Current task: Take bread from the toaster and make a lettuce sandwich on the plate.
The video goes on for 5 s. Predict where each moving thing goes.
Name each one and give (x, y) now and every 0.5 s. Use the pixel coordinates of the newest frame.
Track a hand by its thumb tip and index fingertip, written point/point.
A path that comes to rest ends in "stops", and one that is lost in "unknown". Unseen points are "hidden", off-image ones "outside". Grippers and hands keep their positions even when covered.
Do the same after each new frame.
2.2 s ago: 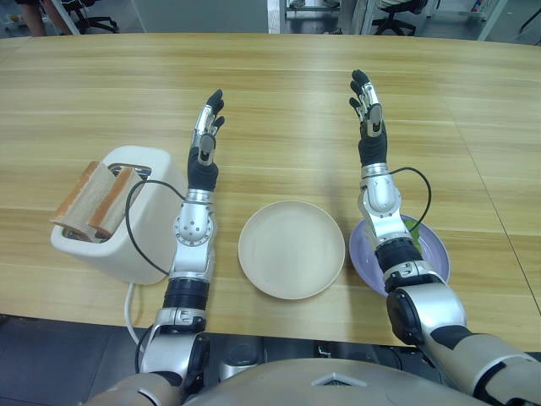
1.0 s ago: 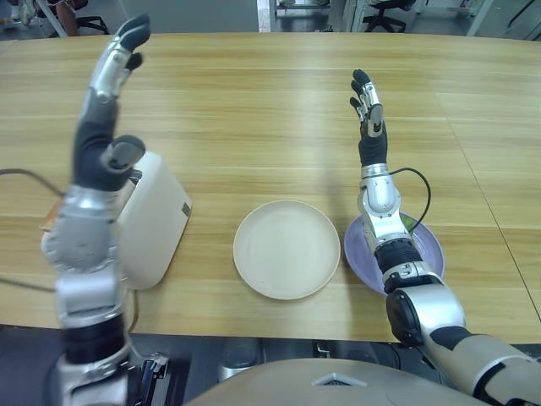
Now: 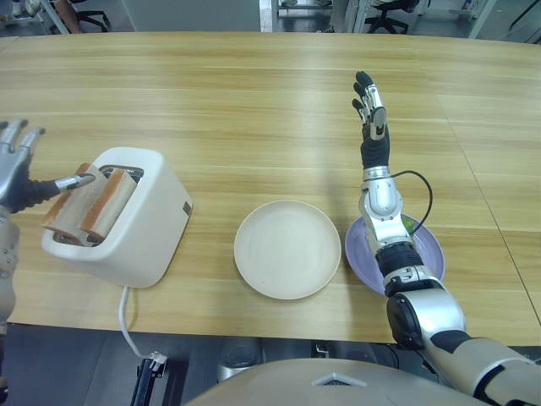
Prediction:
bread slice: (85, 210) (85, 210) (85, 210) (86, 210) (88, 207) (90, 200) (77, 174) (66, 147) (59, 99) (161, 64) (266, 163)
left robot hand: (94, 178)/(44, 130) (99, 187)/(58, 141) (105, 197)/(73, 152) (98, 198)/(75, 149) (99, 192)/(79, 152) (106, 182)/(85, 158) (80, 152)/(56, 130) (54, 123)/(25, 103) (27, 58)/(2, 47) (133, 16)/(108, 8) (270, 134)/(265, 115)
right robot hand: (380, 110)/(361, 72) (379, 110)/(361, 72) (379, 110)/(360, 73) (381, 109)/(363, 72) (383, 108)/(365, 71) (386, 107)/(368, 70) (387, 107)/(368, 70) (388, 107)/(369, 69) (398, 105)/(380, 68) (457, 85)/(434, 43) (510, 70)/(487, 19)

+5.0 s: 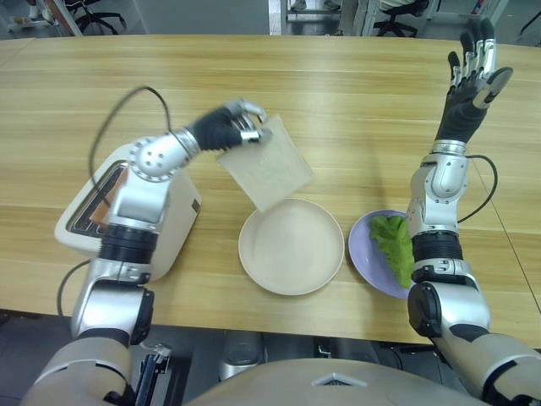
bread slice: (266, 163) (280, 199) (293, 234) (298, 249) (297, 249) stops
bread slice: (126, 206) (126, 206) (126, 206) (123, 208) (119, 210) (114, 212) stops
green lettuce leaf: (398, 247) (399, 248) (400, 248) (399, 249) (397, 249) (394, 246) (393, 245) (393, 244) (400, 223) (402, 216) (402, 216)
purple plate: (398, 255) (399, 256) (400, 257) (400, 258) (398, 257) (395, 255) (393, 252) (393, 251) (401, 228) (403, 221) (403, 221)
left robot hand: (270, 134)/(265, 115) (290, 164)/(288, 147) (309, 194)/(311, 178) (302, 196)/(307, 173) (278, 178)/(286, 143) (259, 172)/(267, 136) (250, 169)/(258, 132) (245, 167)/(253, 131) (244, 167)/(251, 131) stops
right robot hand: (510, 70)/(487, 19) (514, 67)/(490, 15) (518, 65)/(493, 11) (486, 112)/(473, 58) (429, 194)/(436, 139) (412, 237)/(408, 186) (402, 264)/(393, 214) (400, 268)/(389, 218) (407, 249)/(399, 224) (408, 242)/(400, 226) (409, 237)/(401, 221)

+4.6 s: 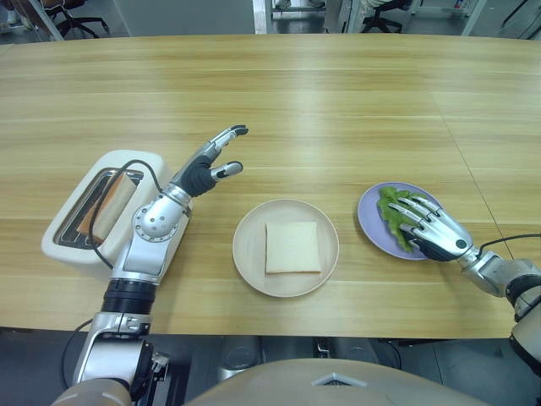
green lettuce leaf: (402, 216) (402, 216) (402, 216) (402, 216) (402, 215) (404, 214) (408, 213) (407, 206) (393, 201) (343, 206) (298, 215)
purple plate: (403, 221) (403, 221) (403, 221) (403, 221) (403, 220) (405, 219) (408, 216) (410, 214) stops
right robot hand: (407, 242)/(400, 226) (409, 235)/(402, 220) (407, 233)/(400, 217) (400, 228)/(394, 197) (395, 224)/(390, 183) (393, 226)/(391, 191) (399, 223)/(395, 201) (402, 214)/(395, 198) (391, 209)/(384, 193) (349, 215)/(337, 200) (310, 224)/(296, 211)

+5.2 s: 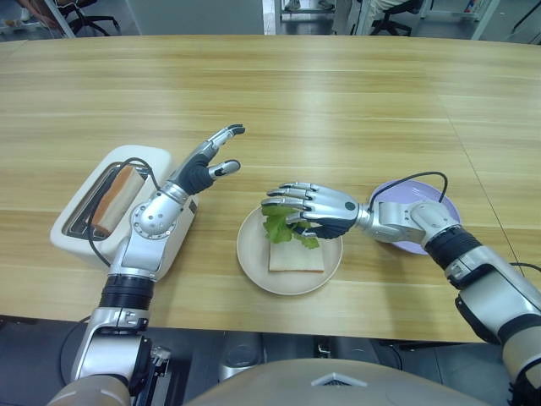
bread slice: (122, 206) (120, 207) (120, 207) (121, 207) (119, 208) (117, 209) (117, 209) (117, 209) (116, 205) (111, 188) (80, 139)
green lettuce leaf: (288, 224) (295, 234) (295, 238) (290, 241) stops
left robot hand: (239, 164)/(245, 129) (240, 164)/(246, 129) (241, 164)/(246, 129) (241, 164)/(248, 125) (207, 146)/(195, 90) (149, 165)/(116, 117) (134, 195)/(99, 164) (135, 198)/(108, 172) (126, 192)/(105, 169) (116, 173)/(99, 150) (75, 124)/(48, 101)
right robot hand: (300, 233)/(287, 221) (304, 241)/(290, 228) (308, 246)/(290, 228) (316, 261)/(281, 221) (331, 248)/(292, 189) (342, 233)/(310, 168) (343, 233)/(315, 169) (342, 233)/(315, 171) (341, 234)/(315, 173) stops

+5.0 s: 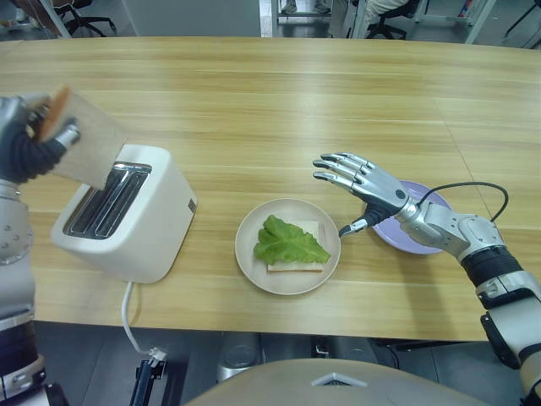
bread slice: (80, 139) (44, 85) (162, 79) (254, 138) (275, 181) (297, 223) (293, 227) (297, 228) (300, 222) (301, 222) (300, 231)
left robot hand: (75, 124)/(48, 101) (18, 62)/(0, 42) (137, 47)/(119, 24) (245, 111)/(235, 94) (276, 157)/(271, 141) (308, 202)/(307, 189) (303, 207)/(303, 195) (307, 209)/(306, 196) (310, 202)/(321, 189) (311, 202)/(325, 188) (310, 210)/(323, 197)
right robot hand: (340, 235)/(314, 175) (338, 234)/(313, 174) (365, 210)/(348, 141) (438, 157)/(446, 65) (419, 166)/(422, 80) (401, 175)/(399, 94) (395, 178)/(391, 99) (396, 178)/(392, 100) stops

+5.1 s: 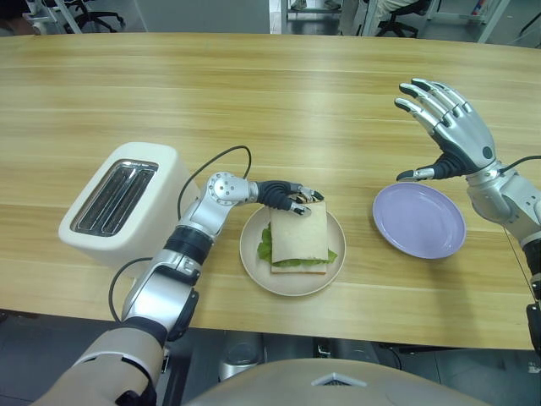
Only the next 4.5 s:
bread slice: (298, 248) (298, 248) (298, 248) (298, 248) (294, 249) (295, 249) (296, 250) (297, 250) (296, 236) (292, 212)
bread slice: (299, 233) (298, 234) (300, 237) (300, 237) (296, 237) (297, 238) (298, 238) (299, 238) (298, 224) (294, 201)
green lettuce leaf: (293, 246) (293, 246) (295, 246) (295, 246) (291, 247) (293, 248) (293, 248) (295, 248) (294, 234) (290, 210)
beige plate: (293, 248) (293, 248) (293, 248) (293, 248) (289, 248) (290, 249) (290, 249) (291, 249) (291, 235) (288, 210)
left robot hand: (310, 212)/(323, 199) (307, 215)/(317, 198) (314, 205)/(318, 196) (311, 165)/(314, 145) (268, 166)/(271, 139) (226, 255)/(234, 244) (229, 298)/(235, 296) (237, 315)/(243, 314) (245, 298)/(251, 296) (258, 264)/(262, 261)
right robot hand: (396, 178)/(395, 102) (396, 178)/(395, 102) (397, 178)/(396, 101) (397, 178)/(394, 101) (367, 183)/(363, 138) (352, 246)/(345, 237) (358, 291)/(350, 291) (355, 308)/(347, 310) (340, 295)/(333, 295) (322, 267)/(315, 263)

